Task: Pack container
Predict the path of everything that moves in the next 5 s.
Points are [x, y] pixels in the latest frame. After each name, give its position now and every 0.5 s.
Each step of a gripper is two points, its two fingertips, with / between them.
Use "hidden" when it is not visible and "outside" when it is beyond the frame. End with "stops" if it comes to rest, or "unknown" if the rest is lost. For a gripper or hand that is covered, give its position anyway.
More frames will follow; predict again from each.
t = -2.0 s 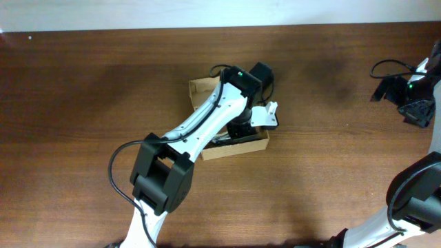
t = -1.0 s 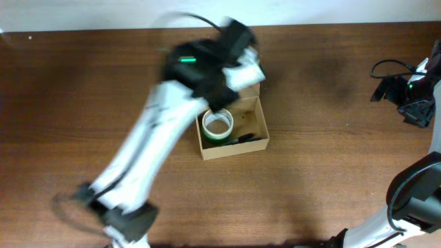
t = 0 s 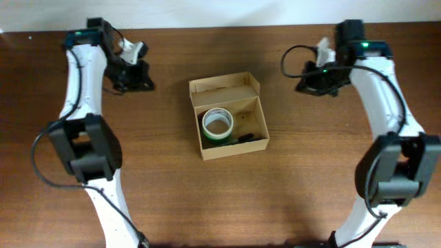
cardboard box: [229, 117] [229, 117] [229, 117] [230, 112] [230, 111] [230, 113] [229, 107] [230, 102] [233, 117] [235, 128] [235, 129]
robot's left gripper: [150, 85]/[150, 85] [185, 107]/[185, 107] [194, 103]/[194, 103] [196, 89]/[196, 89] [194, 91]/[194, 91] [196, 103]/[196, 103] [199, 85]/[199, 85] [204, 70]/[204, 70] [216, 71]/[216, 71] [215, 98]/[215, 98] [212, 122]/[212, 122]
robot's right gripper: [302, 88]/[302, 88] [282, 100]/[282, 100] [273, 92]/[273, 92] [262, 85]/[262, 85] [259, 75]/[259, 75] [262, 88]/[262, 88] [252, 86]/[252, 86] [252, 81]/[252, 81] [258, 81]/[258, 81] [270, 101]/[270, 101] [265, 125]/[265, 125]

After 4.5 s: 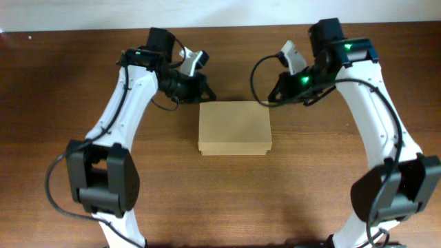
robot's left gripper: [215, 98]/[215, 98] [212, 122]/[212, 122] [210, 135]/[210, 135] [178, 96]/[180, 97] [95, 110]/[148, 122] [91, 125]/[144, 138] stops
robot's right gripper: [270, 101]/[270, 101] [265, 125]/[265, 125] [266, 140]/[266, 140] [303, 94]/[303, 94] [352, 135]/[405, 120] [367, 152]/[426, 133] [367, 155]/[425, 138] [395, 143]/outside [335, 153]/[376, 156] [324, 161]/[362, 163] [322, 162]/[359, 165]

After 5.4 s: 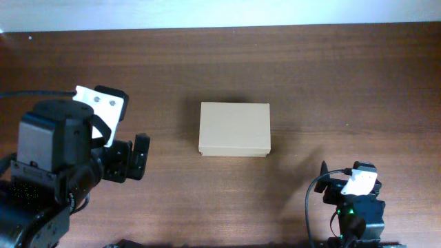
robot's left gripper: [91, 125]/[144, 138] [91, 125]/[144, 138] [78, 80]/[137, 88] [27, 125]/[79, 107] [50, 161]/[92, 140] [67, 161]/[107, 143] [83, 166]/[120, 152] stops

